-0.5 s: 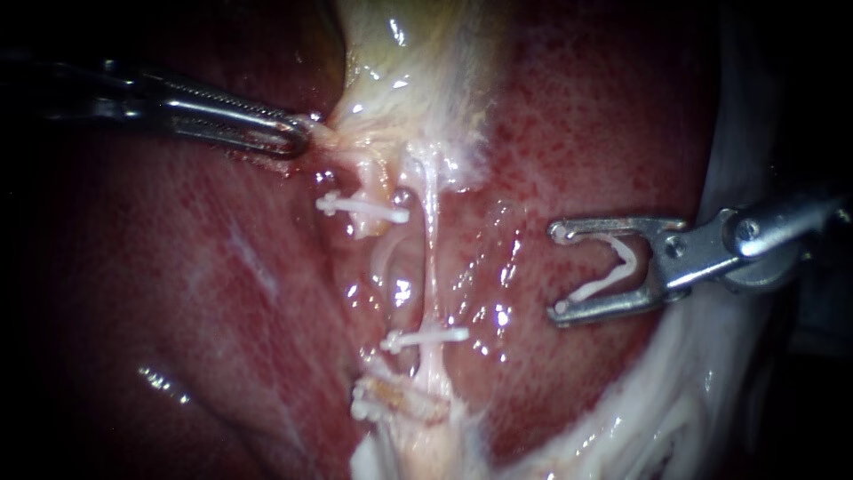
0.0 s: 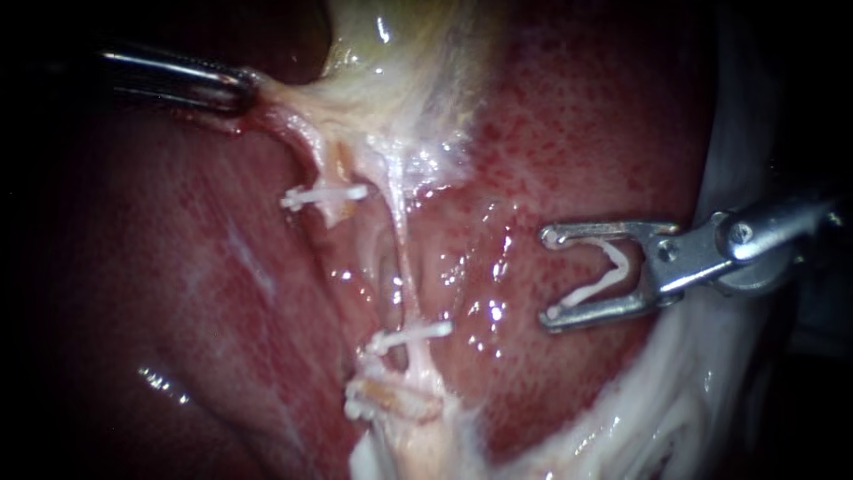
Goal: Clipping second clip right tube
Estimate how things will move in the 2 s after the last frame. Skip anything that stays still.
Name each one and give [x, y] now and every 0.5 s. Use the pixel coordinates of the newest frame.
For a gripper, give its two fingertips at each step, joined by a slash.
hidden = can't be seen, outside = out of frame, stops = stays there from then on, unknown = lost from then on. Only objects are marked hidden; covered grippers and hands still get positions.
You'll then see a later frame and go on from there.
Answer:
white surgical clip: [590, 276] [507, 299] [436, 318] [412, 327] [405, 336]
right gripper: [542, 235]/[542, 321] [461, 268]/[456, 344] [398, 295]/[388, 359] [365, 308]/[372, 367] [355, 319]/[368, 377]

